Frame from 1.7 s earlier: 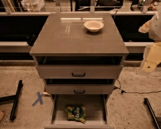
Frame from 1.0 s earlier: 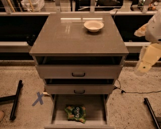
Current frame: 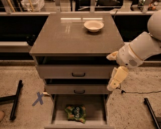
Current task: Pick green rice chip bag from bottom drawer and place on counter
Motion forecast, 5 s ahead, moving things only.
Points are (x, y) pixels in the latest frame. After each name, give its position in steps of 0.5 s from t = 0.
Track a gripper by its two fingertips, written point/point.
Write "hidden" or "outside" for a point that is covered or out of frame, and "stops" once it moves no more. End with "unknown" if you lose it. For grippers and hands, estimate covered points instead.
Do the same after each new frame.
robot gripper: (110, 89)/(107, 57) (104, 95)/(104, 63) (100, 99)/(101, 67) (97, 103)/(98, 73) (97, 109)/(99, 81) (97, 114)/(99, 86) (94, 114)/(96, 88) (92, 116)/(93, 91) (89, 118)/(91, 96) (88, 120)/(88, 100) (87, 121)/(87, 100)

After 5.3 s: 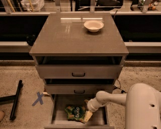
green rice chip bag: (76, 114) (76, 114) (76, 114) (76, 114) (76, 114) (76, 114) (76, 114) (77, 114) (79, 114) (84, 114) (87, 111)
robot gripper: (85, 121)/(85, 101) (82, 121)/(82, 100) (78, 120)/(79, 100) (76, 120)/(78, 100) (75, 120)/(77, 101) (74, 119)/(76, 102) (74, 117)/(74, 105) (76, 116)/(77, 107) (78, 115)/(79, 108) (84, 115)/(85, 108) (88, 114)/(88, 107)

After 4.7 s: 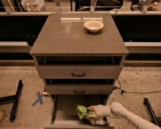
green rice chip bag: (86, 113) (88, 111) (91, 104) (95, 96) (96, 91) (101, 83) (104, 78) (105, 73) (107, 63) (108, 54) (104, 43)
robot gripper: (86, 115)/(87, 108) (88, 113)/(89, 106) (92, 106)/(93, 99) (95, 100)/(96, 92) (97, 96)/(97, 88) (101, 89)/(102, 81) (104, 85)/(105, 76) (106, 80)/(107, 71) (107, 71)/(108, 61) (109, 62)/(110, 52) (105, 51)/(106, 41)

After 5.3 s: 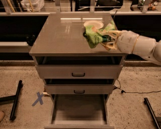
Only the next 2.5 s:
green rice chip bag: (100, 36) (94, 33) (88, 31) (83, 31) (81, 33) (81, 34)
robot gripper: (101, 43)/(102, 33) (95, 40)/(96, 30) (89, 37)/(91, 26) (84, 36)/(85, 26) (80, 39)/(83, 22) (78, 42)/(82, 18)

